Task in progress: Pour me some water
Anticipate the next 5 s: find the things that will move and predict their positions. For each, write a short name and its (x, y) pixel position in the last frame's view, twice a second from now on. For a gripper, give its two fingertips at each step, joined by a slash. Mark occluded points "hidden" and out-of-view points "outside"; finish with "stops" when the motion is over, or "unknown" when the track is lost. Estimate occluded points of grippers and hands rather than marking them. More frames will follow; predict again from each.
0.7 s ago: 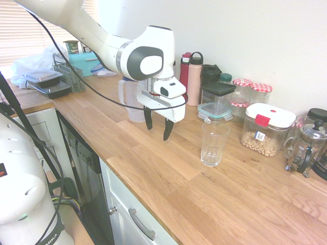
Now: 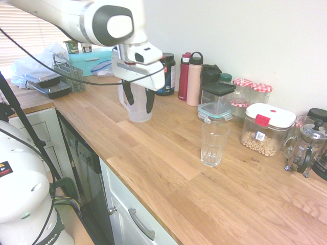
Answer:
clear plastic pitcher with blue lid: (137, 95) (137, 95) (137, 95) (138, 95) (140, 95) (141, 94) (141, 90) (146, 89) (170, 103) (216, 116) (253, 114)
gripper: (149, 109)/(133, 102) (124, 97)/(109, 92) (127, 90)/(113, 86) (136, 93)/(123, 88) (136, 92)/(127, 89) (133, 91)/(129, 89) (129, 88)/(128, 87) (134, 79)/(132, 78) (152, 95)/(150, 94) (213, 111)/(210, 111) (266, 94)/(263, 94)

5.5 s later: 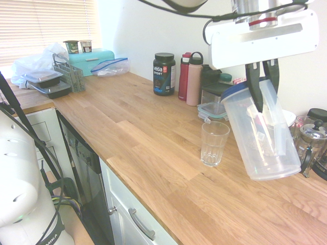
clear plastic pitcher with blue lid: (261, 130) (263, 140) (262, 136) (254, 129) (246, 122) (233, 122) (200, 127) (167, 112) (150, 92) (139, 92) (137, 94)
gripper: (267, 102)/(264, 103) (264, 112)/(261, 113) (258, 107)/(256, 108) (250, 105)/(248, 106) (247, 98)/(244, 98) (246, 109)/(243, 109) (205, 136)/(202, 136) (161, 102)/(159, 101) (138, 86)/(137, 85) (127, 88)/(126, 87) (128, 91)/(127, 91)

